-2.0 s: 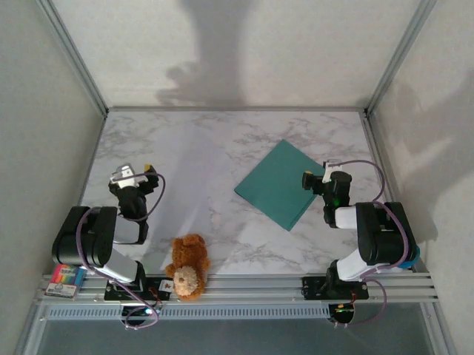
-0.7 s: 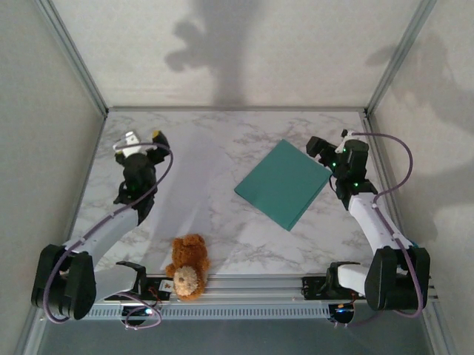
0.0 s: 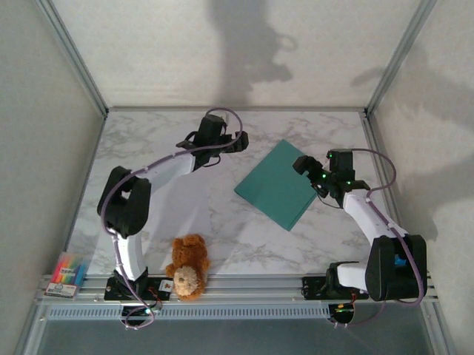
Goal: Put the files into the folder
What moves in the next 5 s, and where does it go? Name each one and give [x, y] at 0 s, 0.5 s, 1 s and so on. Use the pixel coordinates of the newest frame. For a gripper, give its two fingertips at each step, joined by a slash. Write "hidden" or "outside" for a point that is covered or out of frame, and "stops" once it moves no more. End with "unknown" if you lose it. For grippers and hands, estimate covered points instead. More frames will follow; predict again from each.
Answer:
robot's left gripper: [221, 140]/[244, 138] [240, 157]/[261, 155] [245, 163]/[266, 162] [246, 165]/[265, 164] [247, 165]/[266, 164] [249, 166]/[268, 165] [249, 166]/[268, 165] [250, 166]/[269, 165] [250, 167]/[269, 166] [250, 167]/[268, 166] [252, 171]/[269, 168]
robot's right gripper: [296, 166]/[311, 182] [300, 180]/[313, 195] [301, 186]/[313, 202] [300, 186]/[311, 201] [298, 186]/[307, 199] [296, 184]/[304, 196] [295, 183]/[304, 195] [295, 184]/[305, 196] [293, 182]/[302, 194] [293, 179]/[302, 192] [295, 165]/[303, 177]

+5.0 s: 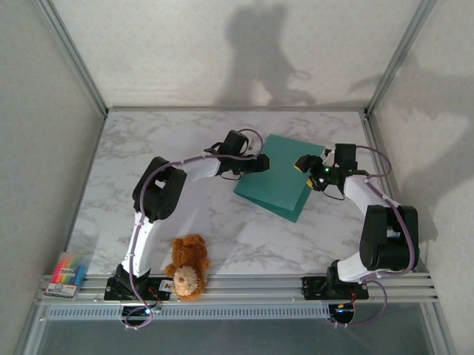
green folder: [282, 177] [294, 184] [303, 186] [300, 184] [294, 185] [289, 185] [285, 186] [283, 186] [284, 180] [284, 174] [282, 173]
robot's left gripper: [251, 170]/[269, 167] [264, 188]/[280, 183] [262, 187]/[282, 183] [247, 173]/[267, 167] [239, 168]/[255, 160] [235, 169]/[245, 164] [234, 174]/[240, 170] [232, 179]/[236, 177] [241, 169]/[242, 168] [237, 164]/[237, 164] [223, 169]/[232, 163]
robot's right gripper: [295, 166]/[303, 178] [295, 161]/[303, 174] [295, 153]/[303, 167] [282, 145]/[289, 159] [257, 144]/[264, 160] [247, 146]/[254, 163] [250, 152]/[258, 167] [256, 161]/[265, 173] [260, 176]/[269, 187] stops

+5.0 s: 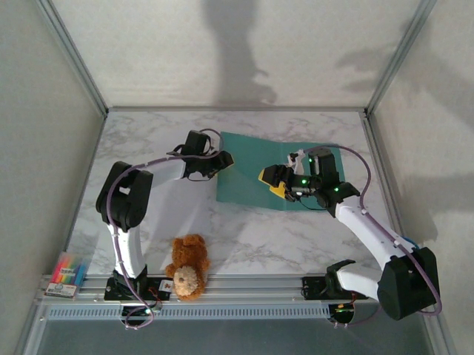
robot's left gripper: [223, 169]/[232, 163] [208, 170]/[215, 164] [161, 181]/[172, 170] [144, 204]/[161, 189] [145, 210]/[161, 195] [146, 210]/[163, 195] [148, 209]/[163, 195] [148, 209]/[163, 195] [148, 209]/[163, 195] [148, 209]/[164, 194] [155, 208]/[168, 194]
robot's right gripper: [259, 178]/[270, 188] [249, 176]/[261, 186] [224, 169]/[238, 177] [201, 179]/[217, 185] [194, 189]/[209, 194] [192, 190]/[206, 195] [194, 193]/[206, 197] [192, 196]/[204, 200] [189, 197]/[201, 201] [187, 197]/[199, 201] [186, 196]/[197, 201]

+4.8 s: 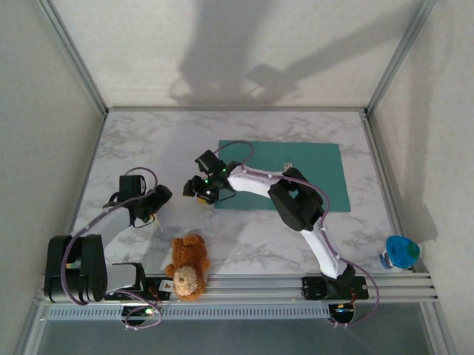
white paper sheet: [176, 196] [176, 195] [174, 195] [174, 194] [173, 192] [180, 182] [198, 160] [215, 138] [234, 128] [252, 136] [259, 139]
robot's left gripper: [154, 209]/[167, 195] [156, 208]/[168, 194] [159, 206]/[169, 195] [161, 205]/[168, 196] [162, 202]/[168, 194] [165, 198]/[169, 191] [171, 177]/[175, 170] [200, 143]/[203, 136] [232, 130]/[236, 123] [241, 140]/[246, 134] [242, 143]/[247, 136]
robot's right gripper: [187, 196]/[198, 201] [186, 196]/[197, 201] [185, 196]/[196, 201] [182, 197]/[194, 203] [183, 175]/[196, 184] [220, 166]/[227, 180] [245, 150]/[246, 168] [267, 142]/[264, 161] [268, 138]/[262, 155] [271, 134]/[263, 148] [271, 135]/[264, 147]

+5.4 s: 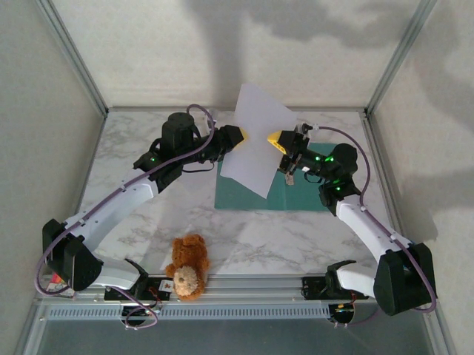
green folder: [281, 175] [281, 175] [281, 175] [281, 175] [281, 175] [281, 175] [281, 175] [281, 175] [281, 175] [278, 179] [273, 183]
white paper sheet: [258, 140] [256, 138] [258, 141] [257, 141] [260, 141] [267, 149] [299, 166] [302, 158] [295, 149] [290, 145] [276, 146]
robot's left gripper: [242, 142]/[247, 136] [240, 141]/[245, 135] [241, 146]/[246, 139] [240, 144]/[244, 138] [239, 145]/[245, 137] [230, 151]/[243, 139] [233, 159]/[247, 149] [237, 172]/[252, 162] [241, 193]/[255, 185] [236, 201]/[251, 194] [230, 206]/[245, 200]
robot's right gripper: [268, 139]/[264, 150] [268, 141]/[265, 150] [268, 140]/[266, 147] [268, 144]/[267, 148] [267, 148]/[267, 148] [280, 155]/[280, 155] [304, 169]/[304, 169] [304, 159]/[304, 159] [298, 152]/[298, 152] [291, 148]/[291, 148] [276, 148]/[276, 148]

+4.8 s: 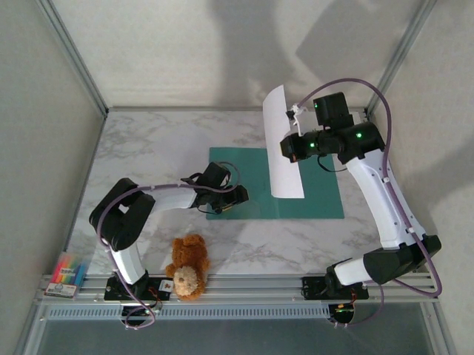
white paper sheet: [283, 145] [264, 147] [267, 162] [269, 161] [268, 164] [267, 166] [260, 165] [256, 169] [252, 171] [254, 166] [253, 165]
robot's left gripper: [231, 206]/[246, 199] [223, 200]/[238, 192] [213, 198]/[228, 189] stops
robot's right gripper: [282, 149]/[282, 149] [271, 151]/[271, 151] [271, 162]/[271, 162] [274, 158]/[274, 158] [276, 161]/[276, 161] [275, 165]/[275, 165] [269, 164]/[269, 164] [266, 168]/[266, 168] [262, 171]/[262, 171] [265, 167]/[265, 167] [263, 166]/[263, 166]

